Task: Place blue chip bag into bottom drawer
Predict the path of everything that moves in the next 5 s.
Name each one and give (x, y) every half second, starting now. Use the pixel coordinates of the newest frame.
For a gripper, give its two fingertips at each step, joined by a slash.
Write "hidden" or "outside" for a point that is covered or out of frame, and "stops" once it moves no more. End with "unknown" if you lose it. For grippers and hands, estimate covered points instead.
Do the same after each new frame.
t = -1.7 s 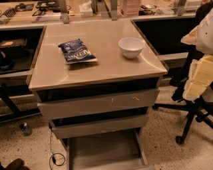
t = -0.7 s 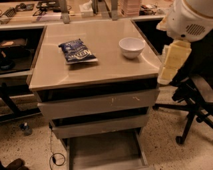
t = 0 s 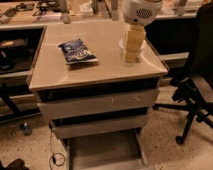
robot gripper: (128, 66)/(124, 18) (127, 65)/(123, 18) (118, 59)/(113, 16) (109, 54)/(103, 16) (104, 52)/(98, 16) (98, 50)/(93, 17) (92, 50)/(87, 19) (87, 53)/(83, 22) (85, 55)/(81, 25) (80, 59)/(77, 31) (78, 63)/(75, 36)

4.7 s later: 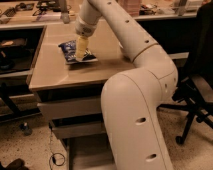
blue chip bag: (77, 52) (77, 53) (77, 53) (76, 54) (76, 54) (75, 53) (75, 52) (77, 54) (77, 61) (79, 63) (81, 69)
robot gripper: (79, 60)/(76, 33) (78, 64)/(74, 37) (76, 67)/(72, 41) (75, 68)/(71, 45) (73, 66)/(70, 46) (72, 61)/(70, 51) (72, 59)/(71, 52) (74, 60)/(73, 53) (74, 67)/(73, 60) (75, 69)/(74, 62) (76, 75)/(75, 67)

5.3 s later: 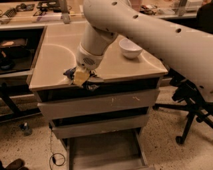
blue chip bag: (84, 79) (87, 93) (89, 105) (91, 119) (96, 140) (97, 143) (102, 147) (107, 150) (105, 152) (100, 156) (98, 157)
robot gripper: (77, 85)/(77, 77) (79, 99)/(79, 91) (81, 111)/(81, 103) (83, 125)/(83, 117) (89, 143)/(88, 136) (91, 145)/(90, 139) (96, 149)/(95, 143) (102, 151)/(100, 146) (100, 153)/(99, 147) (96, 156)/(95, 150) (94, 157)/(93, 151)

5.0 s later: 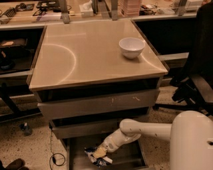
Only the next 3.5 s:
blue chip bag: (98, 157) (96, 159) (95, 161) (94, 163) (94, 163) (94, 164) (92, 165) (92, 165)
robot gripper: (94, 157)/(93, 151) (92, 158)/(91, 153) (92, 160)/(90, 155) (91, 162)/(90, 157) (91, 163)/(90, 158) (90, 164)/(89, 158) (90, 166)/(89, 157) (90, 167)/(90, 157)

